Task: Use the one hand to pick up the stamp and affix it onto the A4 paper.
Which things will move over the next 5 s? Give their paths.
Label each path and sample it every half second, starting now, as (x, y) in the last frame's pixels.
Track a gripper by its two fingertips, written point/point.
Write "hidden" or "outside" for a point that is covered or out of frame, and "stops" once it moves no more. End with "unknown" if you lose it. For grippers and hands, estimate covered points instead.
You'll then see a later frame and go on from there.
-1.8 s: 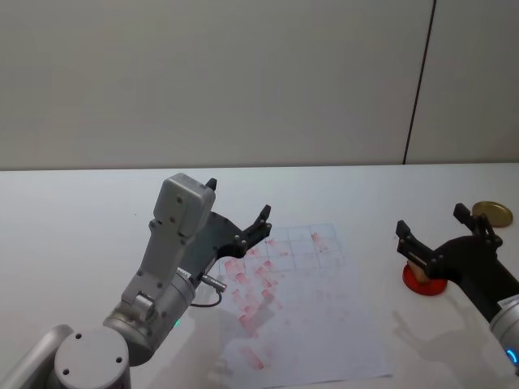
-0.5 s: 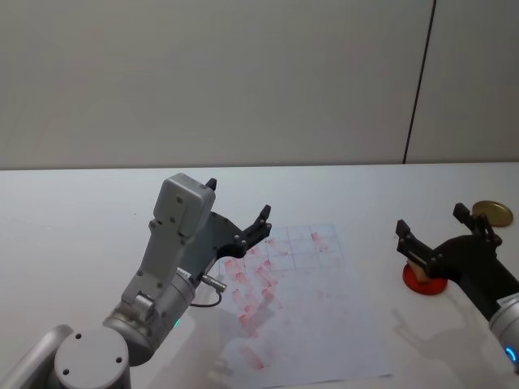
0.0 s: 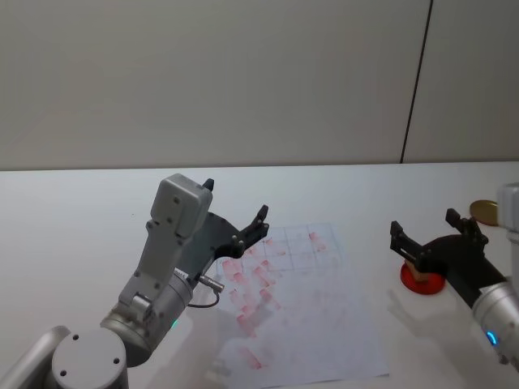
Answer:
wooden stamp: (419, 264) (419, 264) (420, 264) (422, 265) (426, 265) (432, 259) (435, 265) (431, 272) (424, 270) (415, 250) (389, 249)
round red ink pad: (423, 277) (423, 277) (423, 277) (425, 278) (427, 279) (428, 279) (428, 279) (426, 278) (419, 275) (412, 269) hidden
robot's right gripper: (394, 229)/(446, 216) (389, 240)/(440, 231) (392, 250)/(435, 244) (407, 254)/(429, 251) (417, 256)/(428, 254) (423, 246)/(435, 244) (427, 255)/(438, 253) (425, 266)/(436, 265) (417, 265)/(428, 265) (409, 247)/(420, 246) (388, 207)/(399, 206)

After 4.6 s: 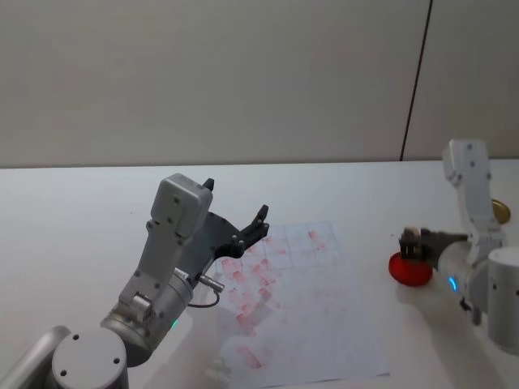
wooden stamp: (413, 245) (384, 250) (354, 256) (325, 262) (323, 266) (323, 270) (323, 267) (334, 244) (354, 207) (379, 216) (399, 238)
white A4 paper with red marks: (289, 301) (290, 302) (290, 302) (291, 302) (291, 305) (292, 308) (291, 305) (292, 300) (295, 295) stops
robot's right gripper: (409, 237)/(419, 236) (381, 207)/(392, 205) (337, 226)/(347, 223) (316, 252)/(325, 249) (314, 265)/(323, 261) (316, 272)/(325, 268) (318, 272)/(327, 269) (326, 236)/(335, 232) (347, 192)/(357, 189) (372, 206)/(383, 203) (391, 232)/(402, 229)

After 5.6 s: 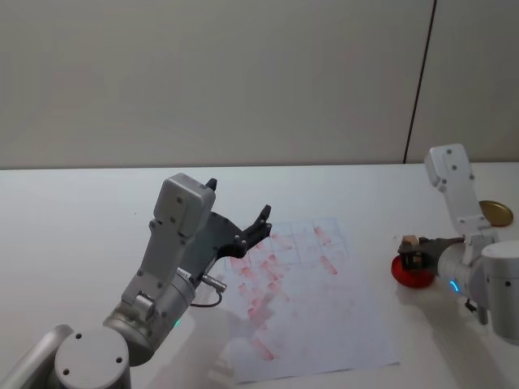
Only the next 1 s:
robot's right gripper: (404, 246)/(415, 244) (390, 241)/(423, 233) (386, 213)/(437, 199)

